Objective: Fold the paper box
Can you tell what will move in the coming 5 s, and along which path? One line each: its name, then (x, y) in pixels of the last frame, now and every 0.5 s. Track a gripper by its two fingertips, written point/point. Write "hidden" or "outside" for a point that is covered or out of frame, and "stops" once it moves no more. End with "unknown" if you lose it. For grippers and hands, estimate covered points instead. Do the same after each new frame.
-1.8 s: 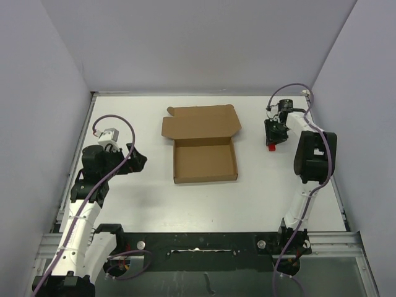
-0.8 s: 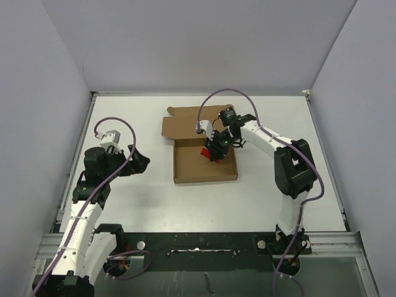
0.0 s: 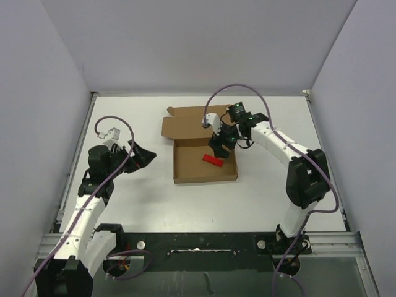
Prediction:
brown cardboard box: (203, 144) (203, 144) (203, 144) (203, 144) (203, 144) (201, 150) (202, 150) (201, 156) (199, 158) (201, 154) (204, 152)
red block: (213, 160) (213, 160) (213, 160) (213, 160) (213, 160) (211, 172) (211, 180) (210, 188) (209, 191) (215, 184) (218, 181)
robot's left gripper: (141, 159)/(155, 154) (149, 141)/(160, 132) (152, 133)/(163, 123) (164, 134)/(170, 126) (168, 129)/(170, 126) (167, 132)/(167, 131) (166, 132)/(166, 132) (166, 135)/(167, 135) (165, 137)/(166, 137) (156, 136)/(166, 140) (143, 127)/(156, 128)
robot's right gripper: (216, 156)/(221, 142) (225, 137)/(234, 117) (243, 151)/(251, 142) (248, 149)/(256, 140) (248, 150)/(257, 142) (248, 152)/(255, 146) (253, 146)/(259, 140) (241, 141)/(249, 133) (238, 138)/(240, 136) (240, 131)/(240, 131) (241, 129)/(242, 128)

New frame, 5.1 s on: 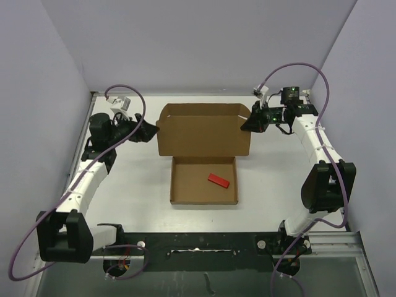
brown cardboard box: (204, 152) (204, 152) (207, 144) (209, 133) (209, 136) (210, 139) (214, 129) (214, 130) (213, 134) (213, 137) (214, 140)
red block: (218, 181) (218, 180) (221, 172) (224, 161) (222, 163) (226, 165) (230, 153) (228, 155) (226, 159) (226, 162) (228, 164)
robot's left gripper: (146, 125)/(158, 128) (159, 127)/(161, 127) (168, 123)/(169, 123) (175, 115)/(176, 115) (179, 116)/(180, 116) (178, 123)/(180, 123) (181, 109)/(182, 109) (182, 113)/(184, 114) (182, 115)/(183, 115) (183, 119)/(184, 119) (184, 121)/(185, 121)
robot's right gripper: (241, 128)/(242, 127) (240, 127)/(241, 127) (240, 118)/(241, 117) (238, 107)/(239, 106) (238, 113)/(240, 113) (239, 117)/(241, 116) (240, 99)/(242, 99) (239, 106)/(241, 105) (237, 111)/(241, 110) (237, 116)/(242, 114) (240, 122)/(243, 121)

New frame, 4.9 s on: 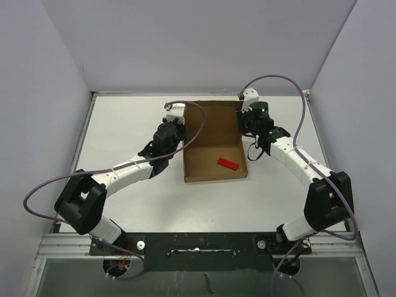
brown cardboard box: (214, 140) (213, 140) (213, 125) (212, 128) (212, 131) (211, 136) (211, 139) (210, 143) (211, 145) (214, 149) (214, 150)
red block: (228, 164) (227, 165) (227, 149) (226, 152) (226, 155) (225, 159) (225, 161) (225, 162) (225, 162) (227, 161) (227, 160)
robot's left gripper: (184, 121)/(185, 121) (183, 120)/(184, 120) (183, 106)/(184, 106) (182, 110)/(183, 111) (182, 113)/(183, 113) (181, 118)/(182, 119) (181, 123)/(182, 124) (181, 128)/(182, 129) (182, 132)/(183, 132) (181, 138)/(185, 140) (174, 148)/(183, 153)
robot's right gripper: (239, 122)/(243, 121) (243, 121)/(244, 120) (241, 104)/(243, 103) (238, 107)/(240, 107) (238, 112)/(240, 112) (237, 119)/(240, 118) (238, 126)/(241, 125) (237, 131)/(240, 131) (238, 136)/(242, 135) (238, 142)/(242, 141) (242, 142)/(245, 141)

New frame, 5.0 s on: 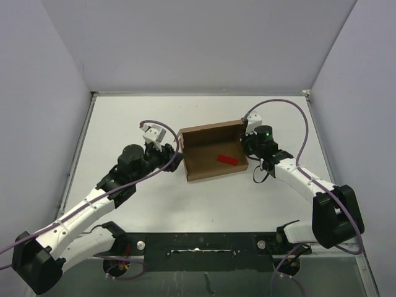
brown cardboard box: (214, 150) (215, 151) (217, 152) (217, 152) (217, 152) (217, 152) (218, 154) (220, 155) (219, 158) stops
robot's left gripper: (174, 149)/(184, 154) (176, 133)/(185, 138) (182, 113)/(191, 113) (193, 122)/(199, 122) (195, 126)/(200, 126) (196, 131)/(200, 131) (196, 137)/(201, 137) (197, 152)/(202, 151) (195, 163)/(200, 162) stops
robot's right gripper: (243, 142)/(246, 141) (245, 143)/(248, 142) (248, 147)/(252, 145) (260, 155)/(265, 151) (272, 139)/(277, 134) (245, 114)/(248, 110) (238, 135)/(239, 133) (239, 153)/(240, 151) (238, 159)/(240, 157) (240, 160)/(241, 158) (243, 158)/(245, 156)

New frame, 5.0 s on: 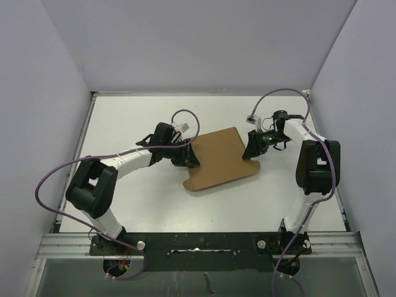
brown cardboard box: (218, 159) (218, 159) (218, 159) (219, 159) (220, 159) (221, 159) (222, 159) (222, 158) (221, 156) (218, 155) (211, 152)
robot's left gripper: (194, 165)/(199, 164) (182, 152)/(193, 152) (167, 171)/(182, 167) (172, 171)/(185, 164) (175, 173)/(188, 164) (181, 171)/(193, 162) (186, 169)/(197, 159) (191, 167)/(199, 158) (191, 163)/(197, 156) (187, 163)/(194, 155) (184, 162)/(190, 151)
robot's right gripper: (243, 158)/(245, 156) (247, 147)/(252, 144) (243, 150)/(247, 150) (244, 151)/(245, 152) (245, 150)/(247, 151) (247, 150)/(248, 151) (248, 150)/(248, 151) (248, 150)/(248, 151) (249, 150)/(251, 151) (255, 141)/(259, 136) (239, 164)/(236, 141)

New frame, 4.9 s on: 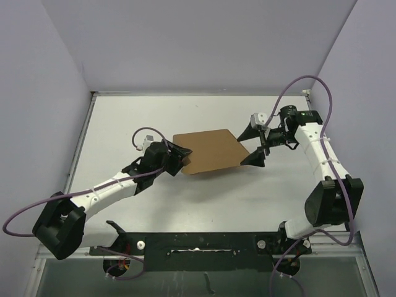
brown cardboard box: (212, 152) (209, 151) (208, 150) (208, 149) (209, 149) (210, 150) (210, 150) (210, 149) (211, 148) (213, 142) (219, 135)
robot's left gripper: (184, 162)/(190, 151) (183, 162)/(188, 150) (184, 162)/(188, 150) (183, 161)/(187, 149) (184, 162)/(188, 149) (184, 163)/(187, 150) (184, 163)/(187, 150) (184, 163)/(186, 150) (182, 163)/(185, 146) (177, 161)/(180, 139) (161, 157)/(172, 143)
robot's right gripper: (240, 163)/(237, 141) (224, 176)/(219, 151) (220, 163)/(220, 145) (219, 158)/(220, 150) (220, 170)/(219, 147) (217, 171)/(214, 148) (213, 166)/(211, 145) (211, 164)/(208, 145) (210, 162)/(209, 146) (213, 154)/(214, 138) (221, 142)/(226, 127)

